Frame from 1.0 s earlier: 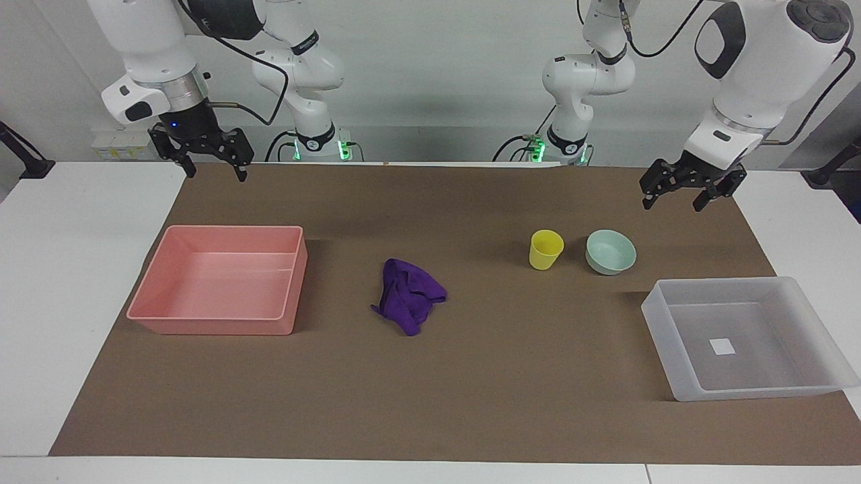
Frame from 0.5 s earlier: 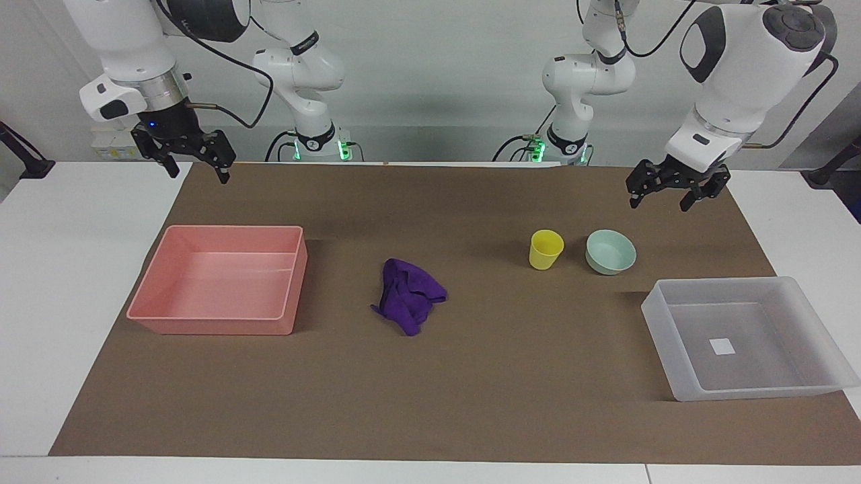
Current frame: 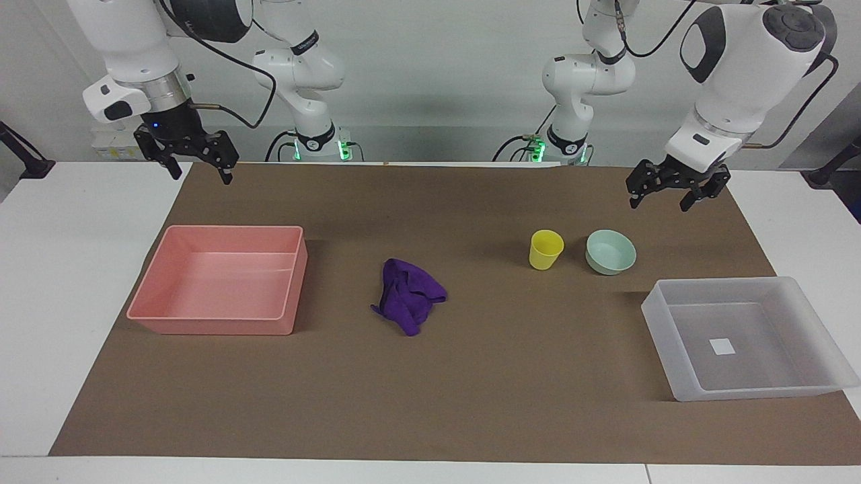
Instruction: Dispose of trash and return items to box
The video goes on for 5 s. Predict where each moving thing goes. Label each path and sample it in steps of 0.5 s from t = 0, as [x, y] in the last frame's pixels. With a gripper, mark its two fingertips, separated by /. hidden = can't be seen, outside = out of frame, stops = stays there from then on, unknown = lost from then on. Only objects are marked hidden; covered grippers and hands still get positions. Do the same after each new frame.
purple cloth: [409, 294] [409, 294] [409, 294] [409, 294] [409, 295] [408, 299] [406, 299] [406, 286] [306, 243] [264, 239] [224, 242]
pale green bowl: [611, 251] [611, 251] [611, 251] [611, 251] [611, 251] [611, 252] [619, 250] [648, 242] [748, 318] [758, 343] [744, 354]
robot's left gripper: [635, 205]/[682, 208] [636, 205]/[682, 207] [636, 203]/[682, 205] [649, 219]/[687, 217] [619, 247]/[651, 245] [619, 252]/[636, 251] [635, 251]/[636, 251] [700, 236]/[701, 236] [779, 309]/[780, 309] [757, 342]/[758, 341] [755, 345]/[778, 337]
robot's right gripper: [180, 177]/[227, 182] [186, 180]/[234, 184] [191, 188]/[238, 192] [262, 238]/[306, 240] [349, 278]/[390, 278] [386, 298]/[410, 296] [398, 290]/[401, 291] [392, 259]/[394, 259] [293, 222]/[295, 223] [204, 230]/[207, 230] [211, 259]/[213, 259]

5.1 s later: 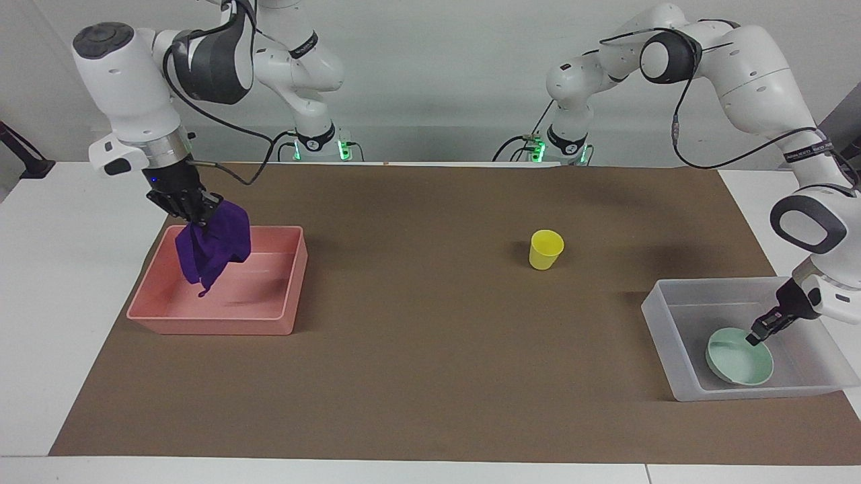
purple cloth: [213, 243] [233, 290] stops
yellow cup: [546, 249] [546, 249] [546, 249] [548, 249] [559, 248] [603, 246] [735, 270] [746, 348] stops
robot's left gripper: [747, 331]/[777, 323] [625, 253]/[661, 249] [550, 238]/[584, 239] [551, 245]/[564, 245] [579, 247]/[581, 246] [708, 232]/[710, 232] [774, 311]/[775, 310] [754, 341]/[756, 340] [740, 340]/[753, 332] [755, 313]/[786, 302] [662, 249]/[705, 244]
robot's right gripper: [214, 270]/[219, 271] [201, 268]/[238, 274] [227, 237]/[269, 244] [201, 191]/[246, 200] [172, 171]/[216, 182] [182, 181]/[228, 189] [192, 183]/[238, 190] [189, 159]/[237, 164] [195, 166]/[243, 171] stops

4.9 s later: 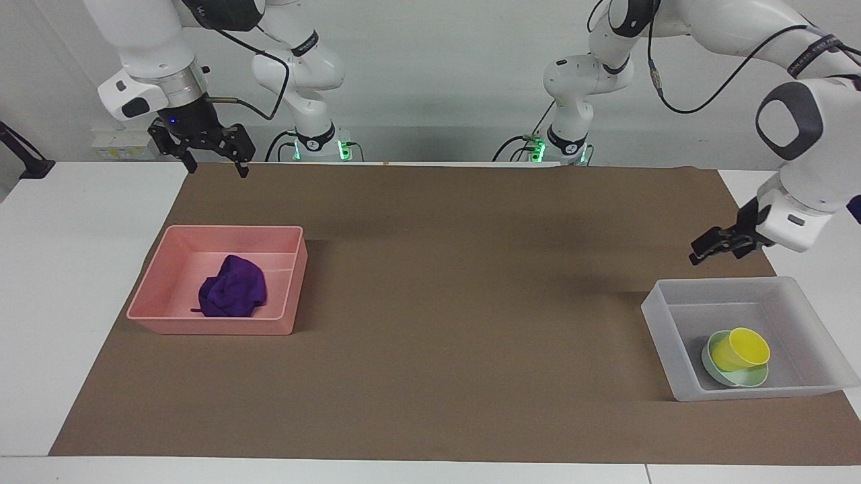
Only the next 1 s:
robot's left gripper: [685, 256]/[726, 250] [644, 226]/[685, 220] [628, 205]/[671, 202]

